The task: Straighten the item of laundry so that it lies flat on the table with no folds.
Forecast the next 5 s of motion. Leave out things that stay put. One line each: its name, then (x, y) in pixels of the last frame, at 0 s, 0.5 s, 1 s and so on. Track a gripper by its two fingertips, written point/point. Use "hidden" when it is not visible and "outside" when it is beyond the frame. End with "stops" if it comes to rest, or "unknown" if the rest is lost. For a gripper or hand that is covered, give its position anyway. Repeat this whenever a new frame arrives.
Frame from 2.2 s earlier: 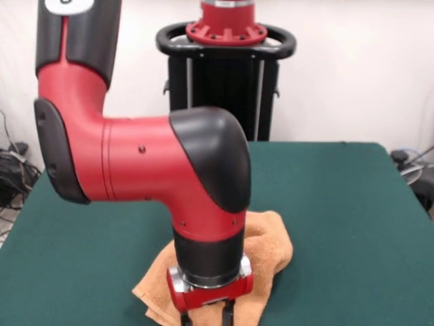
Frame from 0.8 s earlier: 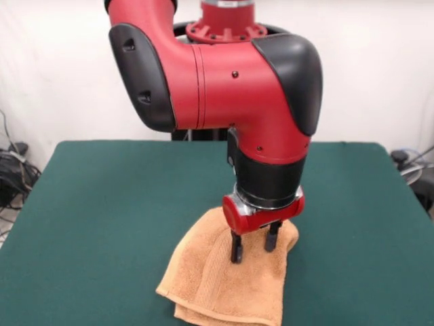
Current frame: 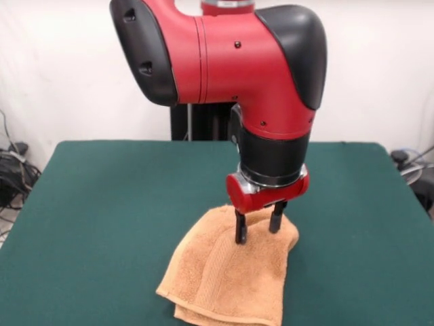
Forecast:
orange towel: (229, 266) (230, 266) (234, 265) (242, 263) (244, 262) (244, 262) (212, 218) (188, 166) (178, 151) (158, 127) (126, 133)
gripper: (273, 231)/(251, 240) (277, 232)/(255, 241) (281, 277)/(262, 287) (287, 281)/(272, 290) (285, 285)/(285, 286) (284, 281)/(284, 281) (244, 195)/(244, 195) (202, 128)/(201, 128) (192, 106)/(191, 106) (162, 75)/(162, 75) (118, 46)/(117, 46)

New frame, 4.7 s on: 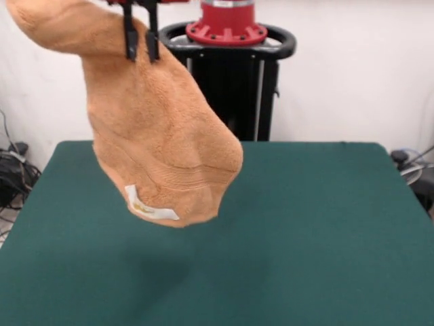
orange towel: (146, 114) (112, 145) (81, 179) (71, 275) (86, 298) (94, 307) (112, 280) (152, 244) (166, 236) (186, 233) (211, 225)
gripper: (149, 62)/(149, 62) (95, 43)/(95, 43) (47, 69)/(46, 69) (55, 181)/(55, 181) (106, 254)/(105, 254) (103, 268)/(102, 268) (120, 236)/(120, 236) (176, 204)/(176, 204) (195, 199)/(195, 199) (206, 194)/(206, 194) (239, 181)/(239, 181)

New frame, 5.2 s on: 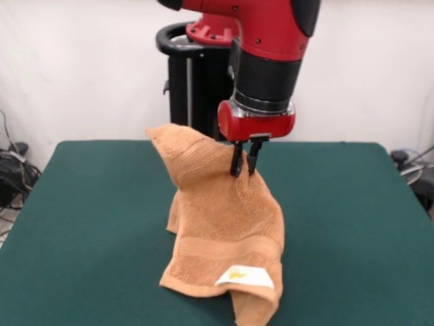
orange towel: (222, 220) (230, 216) (233, 215) (240, 212) (247, 191) (250, 187) (252, 192) stops
gripper: (244, 175)/(243, 175) (247, 168)/(247, 168) (249, 169)/(248, 169) (258, 168)/(257, 169) (265, 150)/(265, 151) (276, 139)/(260, 144) (277, 139)/(261, 144) (265, 141)/(247, 145) (221, 153)/(199, 156) (214, 158)/(192, 162) (219, 167)/(196, 171)

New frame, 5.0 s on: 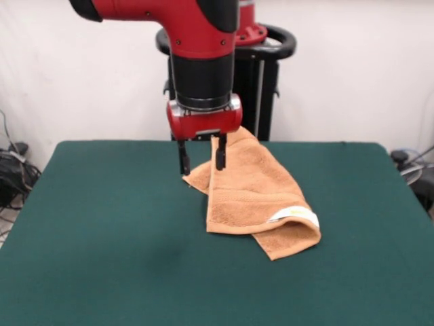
gripper: (220, 168)/(196, 173) (222, 178)/(199, 183) (218, 194)/(195, 199) (220, 203)/(199, 209) (223, 211)/(203, 217) (227, 218)/(207, 225) (239, 219)/(219, 226) (278, 217)/(260, 226) (284, 216)/(267, 226) (255, 206)/(236, 214) (222, 194)/(201, 201)

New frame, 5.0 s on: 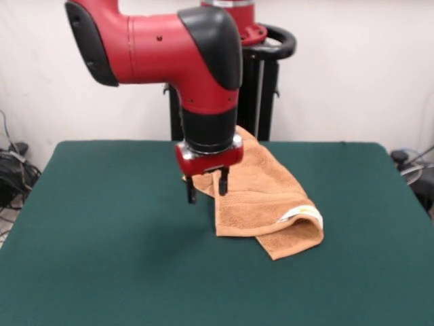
gripper: (224, 195)/(204, 201) (239, 202)/(220, 210) (266, 217)/(249, 226) (261, 219)/(252, 224) (256, 221)/(256, 221) (254, 220)/(254, 220) (247, 206)/(247, 206) (236, 189)/(236, 189) (232, 184)/(232, 184) (247, 178)/(247, 178) (280, 166)/(280, 166)

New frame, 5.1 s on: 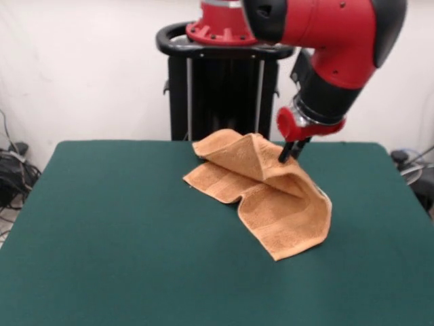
orange towel: (264, 190) (265, 189) (266, 188) (275, 183) (289, 189) (296, 192) (298, 192) (306, 192) (330, 203) (325, 207) (325, 207)
gripper: (288, 160)/(288, 160) (297, 157)/(297, 157) (291, 152)/(291, 152) (313, 149)/(313, 149) (347, 148)/(347, 148) (359, 145)/(359, 145) (359, 145)/(359, 145) (369, 143)/(369, 143) (408, 167)/(408, 167) (419, 178)/(406, 181) (392, 163)/(376, 165)

